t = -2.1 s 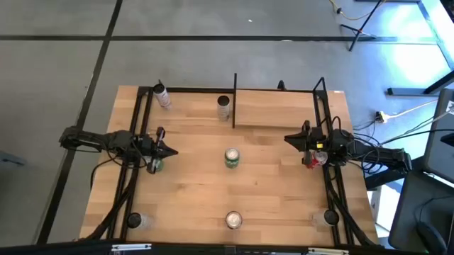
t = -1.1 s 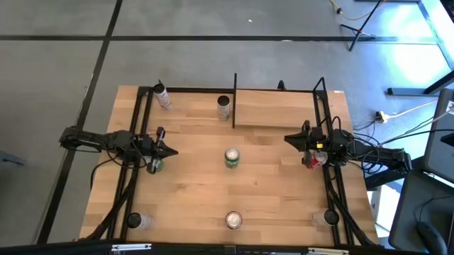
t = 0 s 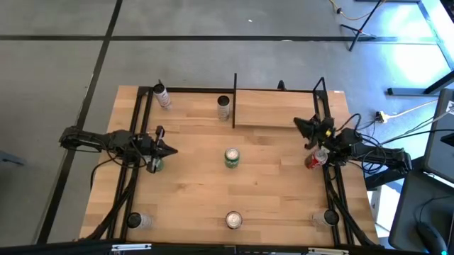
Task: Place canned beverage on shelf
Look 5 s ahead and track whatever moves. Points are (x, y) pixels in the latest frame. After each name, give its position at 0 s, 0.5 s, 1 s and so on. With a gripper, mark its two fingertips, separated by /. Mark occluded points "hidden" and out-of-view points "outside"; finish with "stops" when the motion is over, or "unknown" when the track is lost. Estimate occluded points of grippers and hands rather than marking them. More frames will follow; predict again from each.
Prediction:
robot's left gripper: (178, 152)/(178, 152) (165, 121)/(165, 121) (165, 108)/(165, 108) (197, 103)/(197, 103) (221, 106)/(223, 110) (235, 118)/(237, 128) (234, 145)/(236, 157) (234, 147)/(237, 157) (232, 149)/(234, 159) (234, 150)/(236, 160) (238, 146)/(240, 158)
robot's right gripper: (294, 118)/(294, 118) (300, 111)/(300, 111) (294, 117)/(294, 116) (292, 119)/(292, 119) (290, 126)/(290, 126) stops

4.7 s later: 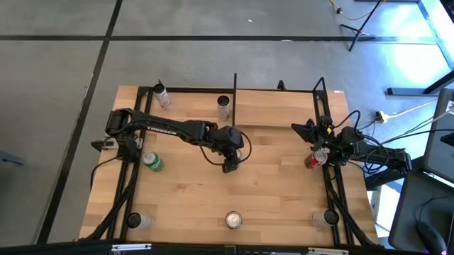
green soda can: (233, 158) (233, 156) hidden hidden hidden hidden hidden hidden (249, 107) stops
robot's left gripper: (238, 149)/(240, 160) (236, 144)/(239, 159) (235, 143)/(239, 160) (235, 149)/(238, 165) (237, 147)/(241, 158) (250, 117)/(257, 128) (252, 97)/(261, 107) (246, 90)/(256, 98) (247, 98)/(256, 105) stops

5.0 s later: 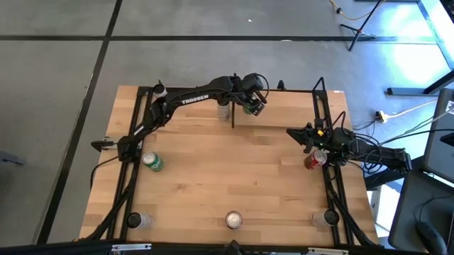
green soda can: (249, 106) (247, 106) (246, 106) (246, 106) (246, 106) (246, 106) (246, 106) (242, 102) stops
robot's left gripper: (246, 96)/(256, 104) (246, 95)/(256, 103) (243, 96)/(255, 106) (243, 88)/(255, 99) (237, 91)/(244, 108) (208, 98)/(214, 114) (195, 102)/(200, 117) (195, 103)/(201, 119) (185, 114)/(189, 129) (149, 137)/(161, 147) (142, 151)/(158, 157)
robot's right gripper: (287, 131)/(287, 131) (287, 131)/(287, 131) (286, 133)/(286, 132) (287, 132)/(287, 131) (281, 132)/(281, 131) (265, 124)/(266, 123) (251, 113)/(251, 112) (247, 107)/(248, 106) (248, 105)/(249, 104) (246, 111)/(247, 110) (246, 113)/(246, 111)

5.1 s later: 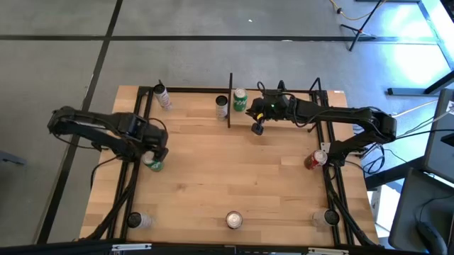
green soda can: (153, 161) (153, 161) (165, 160) (205, 155) (219, 155) (226, 157) (232, 159) (232, 159) (231, 159) (234, 146) (239, 123)
robot's left gripper: (142, 153)/(159, 160) (145, 157)/(160, 163) (158, 152)/(165, 160) (201, 144)/(204, 154) (228, 148)/(230, 158) (231, 147)/(233, 163) (226, 138)/(226, 156) (194, 147)/(196, 165) (184, 154)/(187, 171) stops
robot's right gripper: (246, 113)/(246, 112) (247, 114)/(247, 113) (256, 132)/(256, 130) (264, 135)/(264, 134) (267, 136)/(267, 135) (266, 136)/(266, 133) (251, 150)/(249, 134) (231, 162)/(231, 145) (229, 166)/(231, 151) (229, 157)/(231, 145) (240, 118)/(245, 109)

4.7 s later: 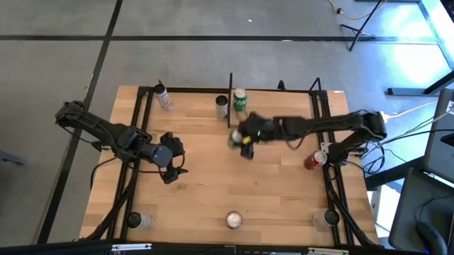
green soda can: (236, 139) (241, 113) stops
red soda can: (316, 159) (316, 159) (316, 159) (316, 159) (316, 159) (316, 159) (316, 159) (316, 159) (312, 160) (306, 160) (293, 161)
robot's right gripper: (234, 141)/(237, 129) (239, 114)/(245, 106) (236, 115)/(242, 106) (234, 112)/(241, 103) (240, 114)/(248, 103) (283, 141)/(292, 130) (303, 152)/(315, 142) (312, 160)/(324, 149) (312, 166)/(322, 155) (306, 163)/(314, 155) (290, 164)/(300, 159)

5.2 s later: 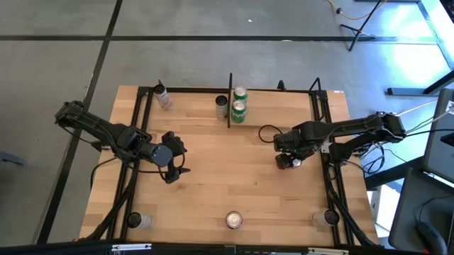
red soda can: (290, 161) (284, 159) (284, 159) (284, 159) (281, 157) (273, 145) (262, 117) (258, 109) (255, 103) stops
robot's right gripper: (287, 164)/(298, 158) (280, 159)/(292, 152) (287, 162)/(290, 148) (286, 164)/(285, 149) (285, 164)/(285, 151) (274, 147)/(279, 137) (262, 115)/(269, 105) (256, 105)/(263, 96) (254, 105)/(260, 95) (253, 106)/(260, 94) (255, 105)/(263, 91)

